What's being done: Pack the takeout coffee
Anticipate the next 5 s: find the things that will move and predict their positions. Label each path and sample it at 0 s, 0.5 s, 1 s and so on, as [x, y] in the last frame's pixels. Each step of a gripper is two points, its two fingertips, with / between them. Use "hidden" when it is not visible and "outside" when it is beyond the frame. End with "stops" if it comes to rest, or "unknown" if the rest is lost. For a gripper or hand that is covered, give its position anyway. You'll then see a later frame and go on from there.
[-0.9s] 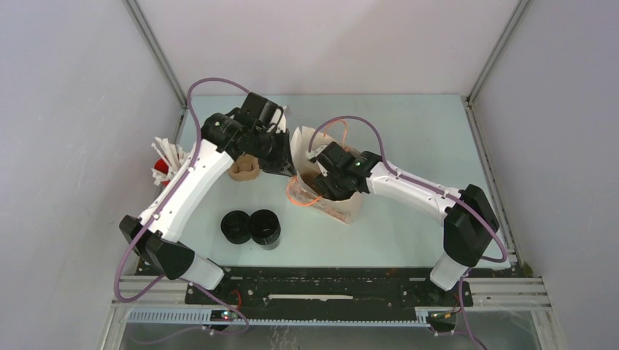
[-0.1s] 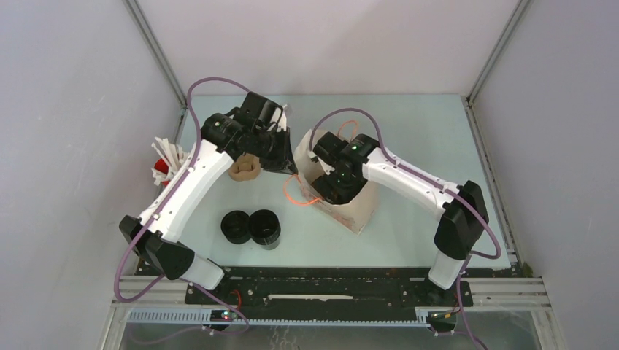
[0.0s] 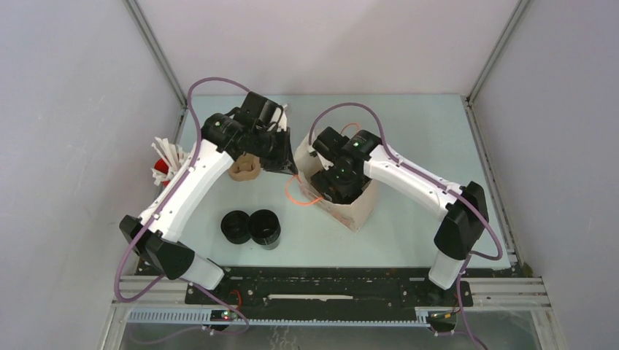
paper bag with orange handles: [336, 180] [331, 179] [327, 177] [319, 176] [312, 172] [304, 166] stops
black lidded coffee cup: hidden hidden [322, 204] [311, 203] [308, 200] hidden hidden hidden hidden hidden hidden
brown cardboard cup carrier: hidden hidden [318, 182] [310, 181] [308, 181] [304, 178] stops
robot's left gripper: [296, 172]/[296, 172] [295, 167]/[295, 167] [295, 148]/[295, 148] [300, 156]/[300, 156] [295, 145]/[298, 145] [227, 117]/[255, 109] [188, 156]/[206, 145] [152, 155]/[158, 148] [160, 159]/[169, 154] [165, 153]/[172, 149] [166, 148]/[166, 148]
robot's right gripper: [337, 205]/[358, 188] [323, 173]/[347, 156] [347, 98]/[379, 87] [343, 149]/[370, 142] [350, 149]/[378, 144] [356, 141]/[385, 136] [369, 147]/[397, 142] [377, 149]/[405, 144] [382, 151]/[410, 147] stops

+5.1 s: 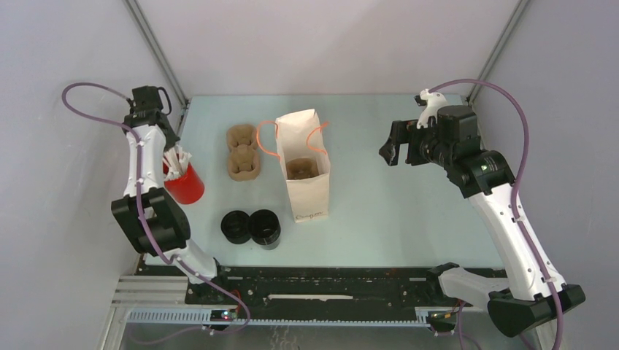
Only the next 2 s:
white wrapped straw: [170, 161] [163, 143] [204, 79] [287, 102] [300, 150]
robot's left gripper: [165, 149]/[165, 149] [129, 125]/[129, 125] [175, 47]/[175, 47] [273, 75]/[273, 75] [296, 115]/[305, 116]

